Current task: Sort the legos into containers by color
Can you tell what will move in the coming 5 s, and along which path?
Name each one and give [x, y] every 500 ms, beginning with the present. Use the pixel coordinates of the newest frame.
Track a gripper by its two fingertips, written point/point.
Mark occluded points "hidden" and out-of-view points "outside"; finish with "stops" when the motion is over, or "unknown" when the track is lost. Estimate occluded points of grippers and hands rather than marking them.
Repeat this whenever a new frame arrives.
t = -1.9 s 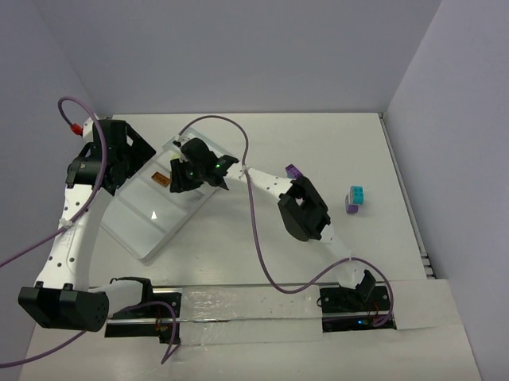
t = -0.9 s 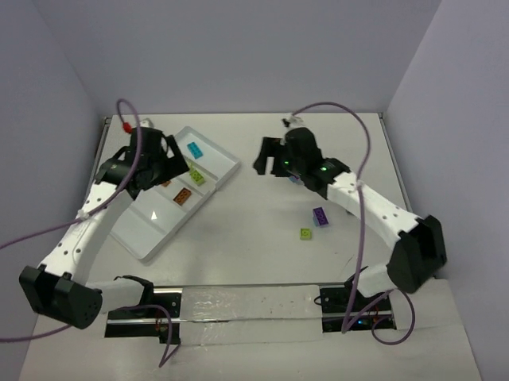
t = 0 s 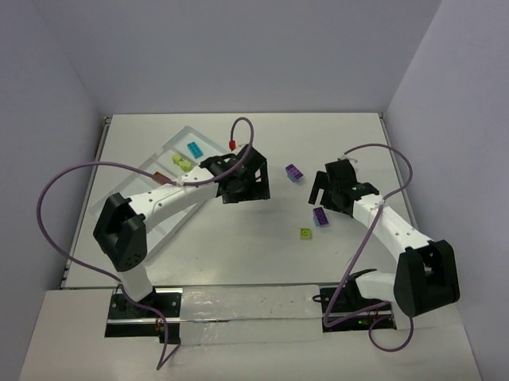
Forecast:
purple rounded brick with orange pattern: [321, 216] [321, 216] [316, 214] [288, 208] [263, 202] [262, 202] [262, 202] [262, 202] [262, 202] [261, 202] [249, 170]
small teal brick: [318, 220] [318, 220] [314, 217] [286, 210] [260, 205] [260, 205] [260, 205] [260, 205] [260, 205] [260, 206] [254, 171]
robot's left gripper: [238, 201]/[265, 197] [228, 194]/[254, 188] [229, 194]/[255, 188] [209, 182]/[235, 175] [187, 183]/[212, 172] [207, 190]/[232, 181] [247, 204]/[266, 193] [254, 206]/[269, 196] [255, 207]/[267, 198] [258, 207]/[265, 202] [254, 185]/[262, 182]
robot's right gripper: [314, 201]/[340, 208] [307, 210]/[331, 216] [313, 214]/[322, 216] [280, 192]/[290, 192] [251, 200]/[270, 200] [263, 182]/[287, 184] [306, 176]/[330, 185] [305, 176]/[329, 184] [305, 178]/[329, 186] [304, 178]/[327, 186] [294, 180]/[317, 186]

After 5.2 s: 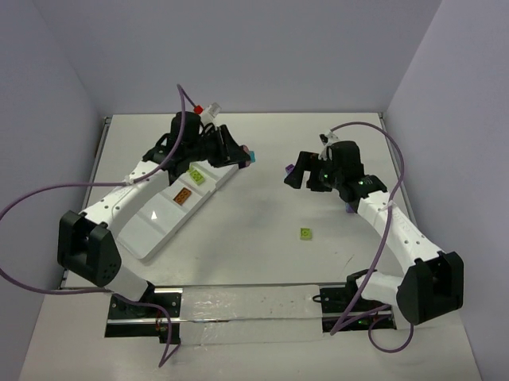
purple rounded brick with orange pattern: [244, 156] [255, 171] [254, 173] [254, 174] [249, 172] [220, 167] [179, 170] [156, 185] [143, 195] [148, 198] [148, 198]
small teal brick: [251, 156] [265, 173] [263, 176] [263, 176] [263, 174] [263, 169] [253, 158] [233, 149] [220, 151] [212, 151] [204, 161]
robot's left gripper: [245, 161]/[251, 158] [258, 173]/[260, 174] [257, 174]/[259, 176] [257, 174]/[258, 176] [256, 174]/[257, 176] [215, 160]/[219, 160] [186, 171]/[192, 168] [138, 189]/[144, 183] [139, 201]/[144, 194] [134, 205]/[149, 184] [134, 168]/[153, 148]
robot's right gripper: [285, 180]/[306, 182] [272, 175]/[282, 168] [265, 176]/[269, 171] [259, 180]/[261, 177] [259, 180]/[261, 177] [264, 176]/[269, 174] [251, 167]/[257, 166] [229, 158]/[237, 158] [217, 156]/[224, 156] [207, 153]/[217, 155] [205, 151]/[226, 153]

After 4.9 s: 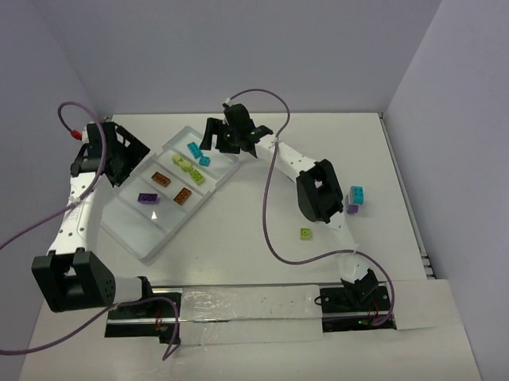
purple rounded brick with orange pattern: hidden [294, 172] [294, 172] [294, 171] hidden [339, 145] [337, 146] [336, 146] [335, 146] [304, 152] [255, 157]
small teal brick: [292, 176] [292, 176] [292, 176] [291, 176] hidden [334, 143] [332, 144] [331, 144] [329, 144] [298, 150] [249, 155]
robot's left gripper: [129, 173]/[147, 152] [173, 174]/[197, 161] [184, 171]/[209, 160] [187, 172]/[211, 161] [187, 172]/[211, 162] [187, 172]/[212, 162] [188, 171]/[212, 162] [189, 173]/[213, 164] [189, 173]/[214, 165] [188, 171]/[213, 163] [213, 182]/[231, 173]
robot's right gripper: [200, 149]/[220, 151] [266, 157]/[291, 157] [285, 177]/[308, 172] [288, 175]/[301, 172] [289, 164]/[293, 163] [288, 166]/[298, 165] [319, 127]/[341, 134] [323, 139]/[344, 148] [329, 142]/[340, 147] [309, 138]/[320, 143] [241, 159]/[252, 162]

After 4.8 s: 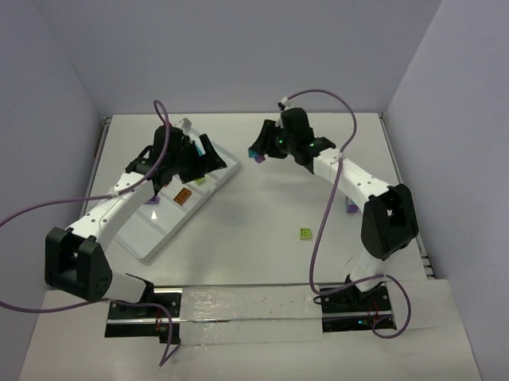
purple rounded brick with orange pattern: [259, 155] [246, 163] [240, 166] [239, 168] [237, 170] [251, 182] [267, 198] [272, 202] [269, 203] stops
small teal brick: [253, 152] [240, 160] hidden hidden hidden hidden [266, 202] [266, 202] [263, 202] stops
robot's left gripper: [205, 174]/[225, 165] [220, 181]/[236, 173] [226, 178]/[241, 171] [227, 170]/[239, 166] [228, 169]/[237, 166] [221, 178]/[240, 173] [216, 183]/[236, 177] [216, 185]/[236, 179] [218, 186]/[238, 180] stops
robot's right gripper: [253, 148]/[264, 151] [237, 157]/[247, 162] [233, 160]/[243, 165] [231, 160]/[241, 165] [230, 161]/[240, 166] [239, 170]/[249, 175] [260, 196]/[273, 198] [259, 199]/[279, 201] [257, 202]/[276, 205] [258, 203]/[279, 203] [263, 205]/[285, 198]

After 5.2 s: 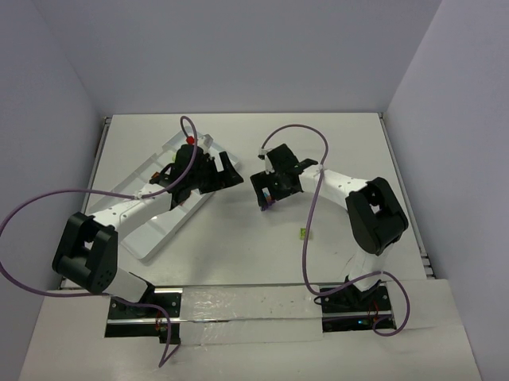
purple rounded brick with orange pattern: [267, 202] [266, 202] [266, 200] hidden hidden hidden [247, 187] [246, 179] [245, 170] stops
small teal brick: [262, 198] [261, 198] [262, 196] hidden [252, 190] hidden [242, 181] [240, 173] [238, 164] stops
robot's left gripper: [222, 185]/[242, 179] [224, 186]/[244, 181] [228, 184]/[248, 178] [225, 182]/[239, 171] [243, 194]/[254, 186] [252, 195]/[256, 192] [247, 191]/[250, 188] [238, 173]/[239, 170] stops
robot's right gripper: [260, 205]/[281, 195] [257, 209]/[277, 199] [260, 206]/[275, 197] [253, 200]/[268, 190] [249, 200]/[263, 190] [249, 201]/[263, 191] [249, 198]/[268, 185] [262, 173]/[272, 174] [252, 168]/[256, 171] [244, 167]/[247, 170] [241, 165]/[244, 168]

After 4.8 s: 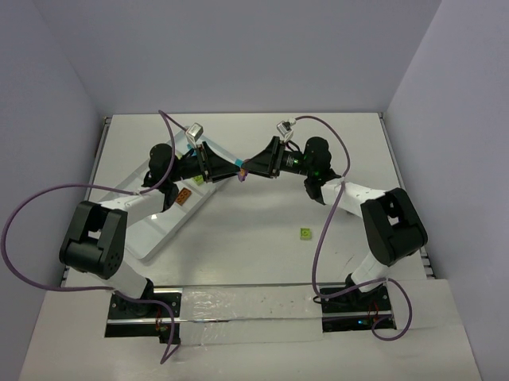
purple rounded brick with orange pattern: [244, 170] [244, 169] [255, 179] [269, 180] [273, 180] [272, 181] [258, 176] [250, 178] [246, 179] stops
small teal brick: [238, 164] [238, 164] [224, 158] [208, 133] [216, 159] [221, 169] hidden hidden hidden hidden hidden
robot's left gripper: [239, 171]/[239, 168] [238, 171]/[239, 168] [225, 164]/[225, 162] [208, 144]/[213, 140] [209, 167]/[222, 160] [206, 165]/[226, 156] [233, 182]/[244, 178] [242, 181]/[245, 179] stops
robot's right gripper: [241, 165]/[244, 169] [242, 165]/[243, 168] [253, 174]/[257, 177] [267, 175]/[274, 178] [271, 175]/[278, 178] [269, 176]/[276, 178] [255, 171]/[259, 172] [245, 172]/[248, 174] [242, 174]/[245, 176] [242, 172]/[244, 174] [242, 168]/[248, 172]

